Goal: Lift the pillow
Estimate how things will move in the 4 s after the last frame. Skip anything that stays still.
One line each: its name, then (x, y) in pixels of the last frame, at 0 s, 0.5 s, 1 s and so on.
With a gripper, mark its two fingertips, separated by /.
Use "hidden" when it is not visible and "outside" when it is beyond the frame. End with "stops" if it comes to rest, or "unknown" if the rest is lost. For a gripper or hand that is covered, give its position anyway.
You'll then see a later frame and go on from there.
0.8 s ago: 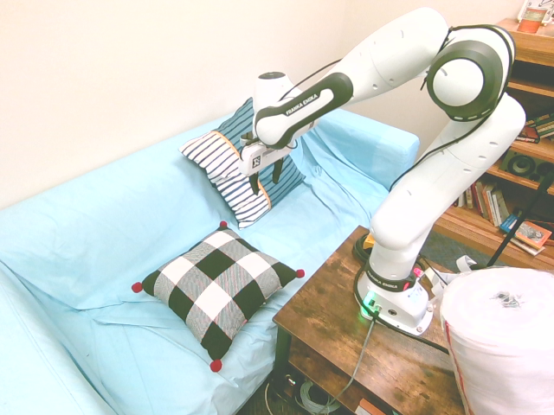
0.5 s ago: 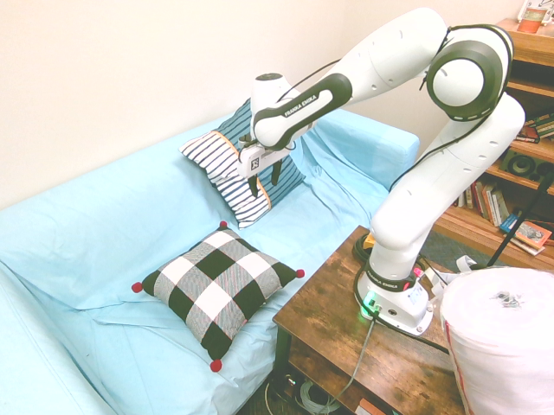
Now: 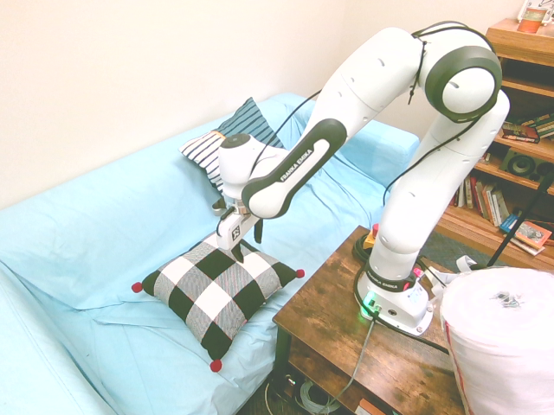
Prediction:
black and white checkered pillow: (217, 288) (217, 288) (217, 288) (217, 288) (217, 288) (215, 287) (198, 270) (173, 248) (151, 231)
robot gripper: (241, 262)/(259, 243) (246, 285)/(264, 265) (256, 311)/(274, 290) (264, 335)/(280, 313) (263, 336)/(279, 314) (254, 323)/(272, 303) (223, 288)/(242, 271) (184, 242)/(203, 227) (151, 203)/(171, 190)

